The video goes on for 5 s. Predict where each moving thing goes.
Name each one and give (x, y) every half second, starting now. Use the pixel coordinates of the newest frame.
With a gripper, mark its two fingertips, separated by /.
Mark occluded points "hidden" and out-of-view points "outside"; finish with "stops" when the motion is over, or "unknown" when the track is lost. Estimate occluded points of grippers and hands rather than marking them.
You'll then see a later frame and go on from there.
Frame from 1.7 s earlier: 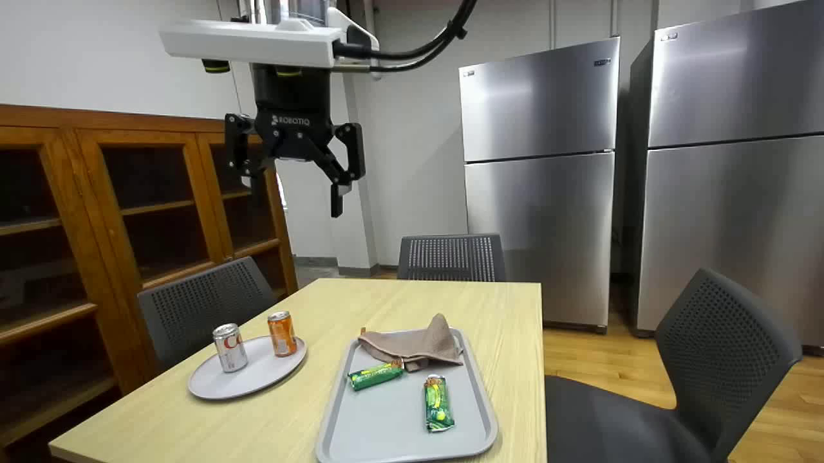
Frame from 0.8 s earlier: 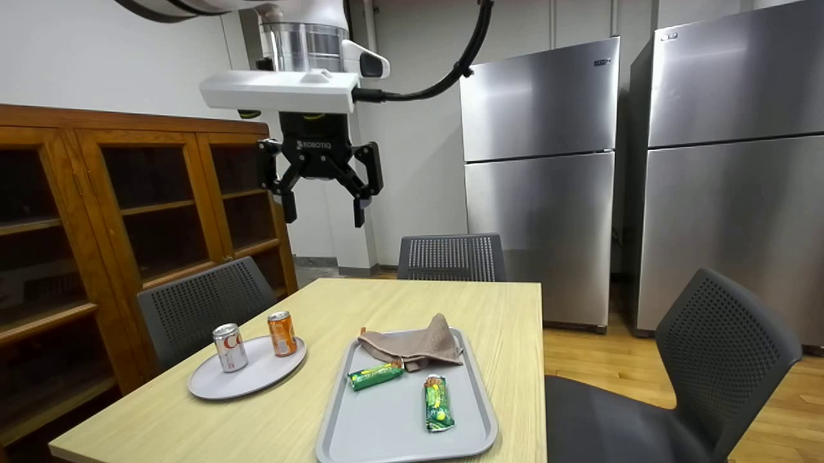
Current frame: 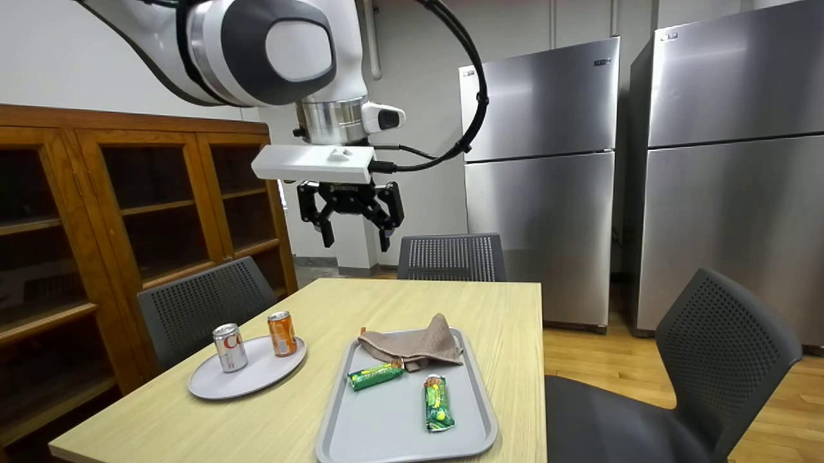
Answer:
gripper: (385, 248)/(333, 246) (395, 267)/(348, 264) (402, 276)/(360, 273) (413, 284)/(372, 282) (419, 294)/(380, 291) (426, 306)/(389, 303) (432, 316)/(396, 312) (438, 323)/(404, 319) (442, 331)/(408, 327) (448, 336)/(414, 332) (447, 339)/(423, 336)

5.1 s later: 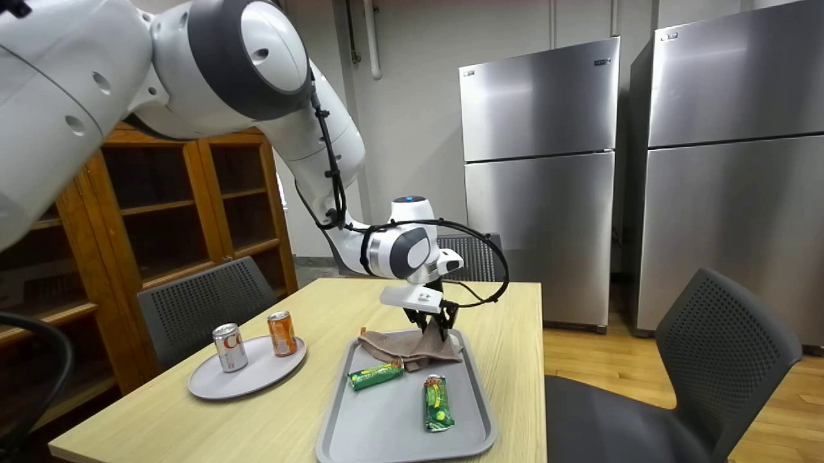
brown cloth: (415, 345) (417, 343) (427, 328) (438, 312) (453, 299) (472, 287) (489, 277) (490, 280) (491, 301) (492, 310) (493, 317)
gripper: (445, 338)/(427, 336) (441, 333)/(438, 333) (444, 305)/(441, 305) (452, 282)/(449, 282) (467, 269)/(464, 269) (484, 259)/(480, 258) (498, 248)/(495, 248) (500, 250)/(497, 249) (501, 273)/(498, 272) (503, 289)/(499, 288) (502, 300)/(499, 299)

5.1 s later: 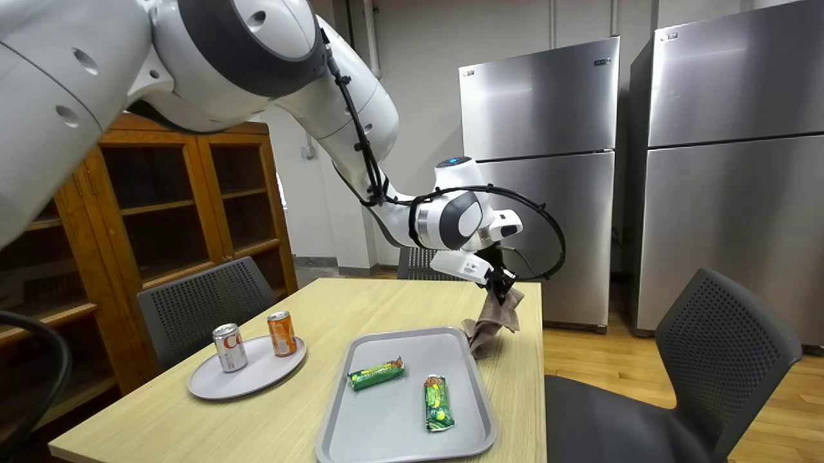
brown cloth: (493, 319) (494, 329) (493, 338) (493, 341) (495, 341) (496, 341) (494, 340) (491, 340) (500, 345) (504, 349) (505, 350)
gripper: (502, 303)/(499, 302) (502, 316)/(499, 315) (500, 328)/(497, 327) (505, 332)/(489, 328) (511, 324)/(479, 317) (510, 320)/(478, 313) (503, 317)/(472, 310) (488, 315)/(458, 308) (475, 307)/(445, 300) (458, 301)/(428, 295) (444, 310)/(413, 303)

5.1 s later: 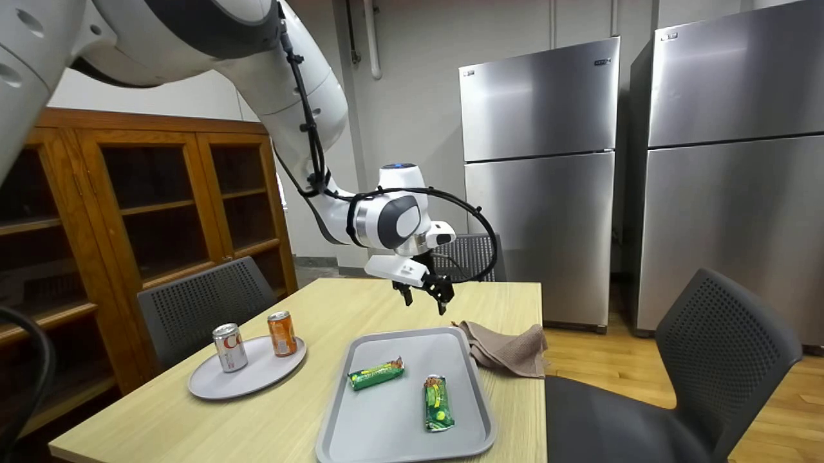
gripper: (443, 312)/(411, 305) (427, 323)/(394, 315) (408, 339)/(373, 330) (385, 356)/(351, 346) (374, 366)/(343, 353) (376, 378)/(347, 362) (383, 377)/(356, 361) (390, 372)/(364, 356) (392, 372)/(367, 357) (391, 375)/(368, 362) (384, 375)/(373, 368)

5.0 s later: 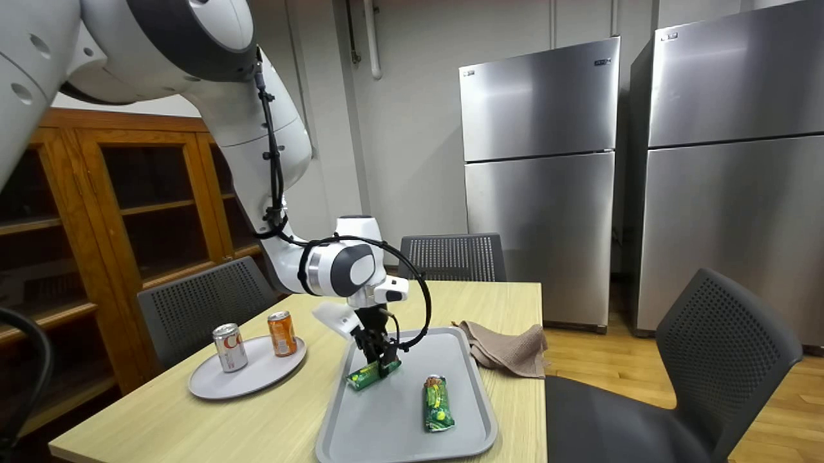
green snack bar: (373, 373) (369, 359) (348, 351) (318, 354) (280, 375) (260, 393) (254, 411) (256, 417) stops
gripper: (384, 375)/(373, 368) (382, 363)/(371, 357) (363, 347)/(351, 342) (331, 353)/(317, 350) (294, 372)/(277, 371) (275, 389)/(257, 390) (271, 407)/(251, 408) (275, 408)/(248, 410) (294, 389)/(252, 392) (322, 373)/(282, 373) (351, 363)/(309, 363)

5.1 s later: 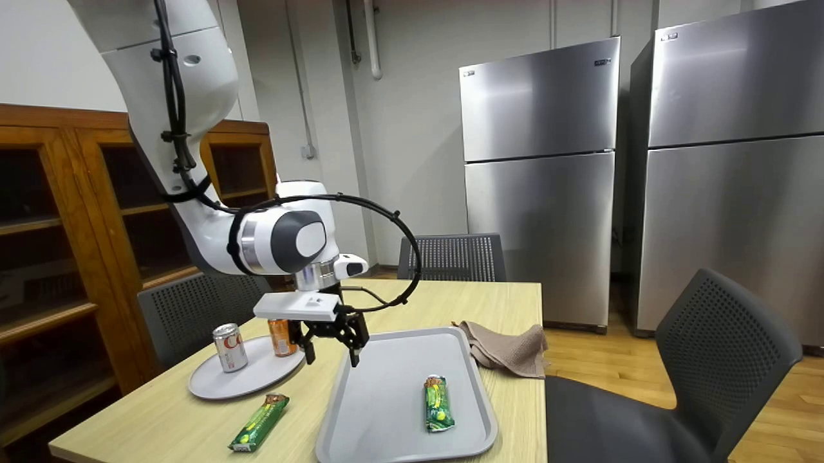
green snack bar: (438, 403) (438, 403) (438, 403) (438, 403) (438, 403) (438, 403) (438, 403) (437, 400) (422, 391) (395, 378) (368, 366)
gripper: (354, 363)/(312, 362) (382, 365)/(338, 365) (410, 370)/(364, 371) (428, 378)/(383, 380) (442, 384)/(398, 386) (453, 389)/(409, 392) (453, 394)/(419, 396) (447, 393)/(428, 395) (437, 377)/(419, 379) (414, 366)/(395, 368) (380, 356)/(362, 359)

